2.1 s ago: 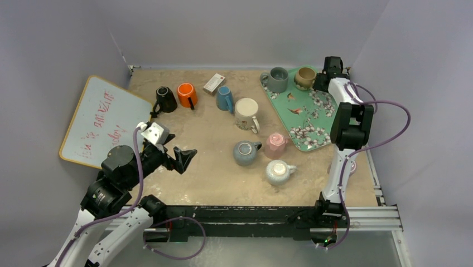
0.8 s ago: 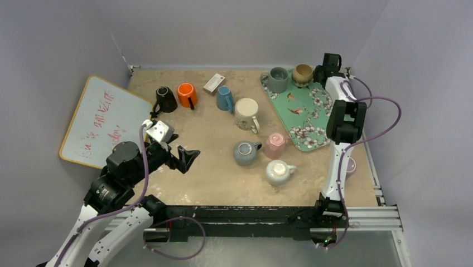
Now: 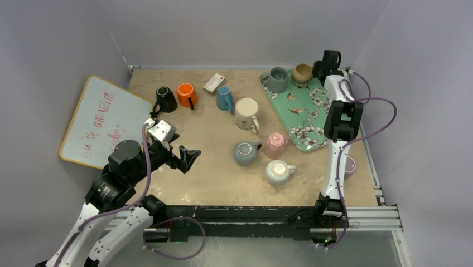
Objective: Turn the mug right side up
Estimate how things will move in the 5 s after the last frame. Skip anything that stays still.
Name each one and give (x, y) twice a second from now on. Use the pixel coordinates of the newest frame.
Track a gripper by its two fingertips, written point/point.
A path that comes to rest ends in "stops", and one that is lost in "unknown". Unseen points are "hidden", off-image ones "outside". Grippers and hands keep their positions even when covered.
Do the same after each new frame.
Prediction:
orange mug: (188, 96) (188, 96) (188, 96) hidden (188, 96) (188, 96) (188, 97) (189, 102) (192, 107) (201, 112) (207, 111)
robot's left gripper: (181, 135)/(201, 150) (180, 134)/(200, 150) (177, 129)/(201, 136) (174, 106)/(197, 104) (183, 97)/(194, 95) (186, 97)/(195, 96) (188, 100)/(191, 100) (189, 105)/(192, 104) (189, 113)/(191, 112) (197, 119)/(199, 118) (203, 119)/(205, 118)
robot's right gripper: (315, 66)/(314, 67) (314, 65)/(313, 74) (302, 80)/(304, 86) (299, 89)/(304, 93) (290, 104)/(295, 107) (289, 106)/(294, 108) (289, 106)/(294, 108) (284, 107)/(290, 109) (273, 110)/(279, 111) (249, 120)/(255, 116) (232, 114)/(236, 116)

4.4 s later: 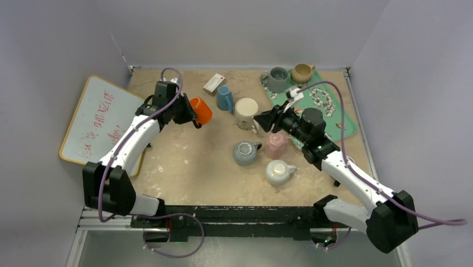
orange mug: (200, 111) (207, 114) (207, 99) (206, 94) (207, 97) (206, 96) (204, 95) (210, 93) (227, 87) (274, 79) (306, 78)
robot's left gripper: (195, 117)/(198, 117) (203, 121)/(204, 120) (204, 109)/(205, 108) (204, 105)/(204, 104) (205, 108)/(205, 106) (205, 105)/(205, 104) (206, 108)/(206, 107) (205, 114)/(206, 112) (206, 125)/(209, 119) (194, 117)/(208, 120) (182, 124)/(201, 128)
robot's right gripper: (254, 116)/(261, 113) (235, 115)/(240, 116) (218, 118)/(220, 123) (215, 114)/(216, 119) (216, 107)/(215, 113) (210, 105)/(210, 109) (209, 108)/(208, 109) (209, 111)/(208, 112) (224, 99)/(224, 100) (277, 82)/(277, 83) (303, 89)/(304, 91)

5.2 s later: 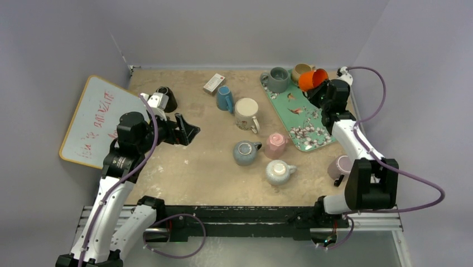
robot's left gripper: (180, 123)/(199, 128) (178, 123)/(198, 128) (178, 123)/(198, 128) (178, 123)/(198, 128) (178, 123)/(198, 128) (178, 123)/(198, 128) (178, 123)/(198, 128) (178, 123)/(198, 128) (175, 124)/(196, 127) (178, 110)/(199, 109) (165, 98)/(181, 94)
robot's right gripper: (309, 91)/(311, 92) (316, 93)/(318, 94) (315, 92)/(317, 93) (314, 91)/(316, 91) (316, 87)/(321, 88) (323, 86)/(327, 87) (323, 83)/(326, 83) (320, 83)/(325, 82) (317, 76)/(330, 78) (280, 89)/(299, 91) (272, 108)/(289, 110)

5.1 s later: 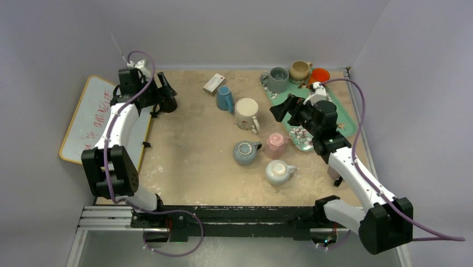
black mug: (166, 100) (166, 100) (166, 100) (171, 100) (174, 98) (176, 96) (177, 97) (181, 101) (188, 105) (192, 102) (193, 99)
robot's left gripper: (160, 99)/(177, 93) (154, 96)/(171, 91) (158, 99)/(175, 95) (164, 101)/(178, 99) (170, 101)/(178, 101) (173, 103)/(178, 103) (176, 102)/(179, 102) (181, 107)/(183, 106) (189, 113)/(191, 112) (193, 108)/(194, 106) (193, 104)/(194, 102)
robot's right gripper: (272, 108)/(288, 110) (272, 108)/(289, 109) (274, 107)/(292, 109) (276, 107)/(294, 109) (275, 108)/(293, 110) (275, 108)/(293, 110) (276, 108)/(293, 111) (274, 108)/(290, 110) (259, 111)/(270, 113) (220, 114)/(225, 120) (208, 110)/(211, 118)

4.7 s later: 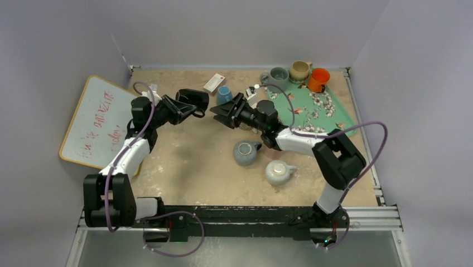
black mug: (193, 100) (193, 98) (194, 94) (195, 93) (194, 93) (194, 96) (220, 83) (262, 75) (295, 79) (302, 89) (303, 88)
robot's left gripper: (194, 108)/(195, 106) (194, 106)/(195, 104) (195, 104)/(196, 102) (198, 105)/(199, 104) (198, 105)/(198, 103) (196, 110)/(197, 108) (191, 123)/(200, 118) (178, 126)/(195, 126) stops
robot's right gripper: (211, 109)/(215, 116) (205, 106)/(207, 114) (203, 106)/(204, 114) (202, 104)/(202, 109) (201, 105)/(201, 107) (199, 108)/(199, 109) (225, 94)/(224, 95) (264, 84)/(264, 85) (293, 88)/(295, 90) (303, 98)/(305, 99) (302, 89)/(305, 90)

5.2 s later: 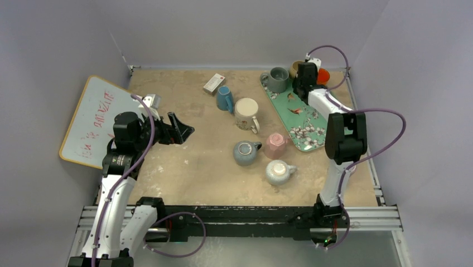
robot's left gripper: (175, 126)/(193, 128) (175, 126)/(193, 128) (175, 126)/(193, 128) (175, 126)/(193, 128) (175, 126)/(193, 128) (174, 126)/(192, 128) (176, 121)/(194, 117) (194, 102)/(210, 96) (218, 100)/(230, 97) (222, 102)/(232, 99) (224, 105)/(227, 105)
robot's right gripper: (300, 88)/(302, 89) (295, 91)/(298, 92) (293, 80)/(300, 83) (293, 87)/(299, 90) (295, 86)/(302, 89) (294, 86)/(305, 89) (291, 81)/(309, 87) (272, 107)/(291, 110) stops

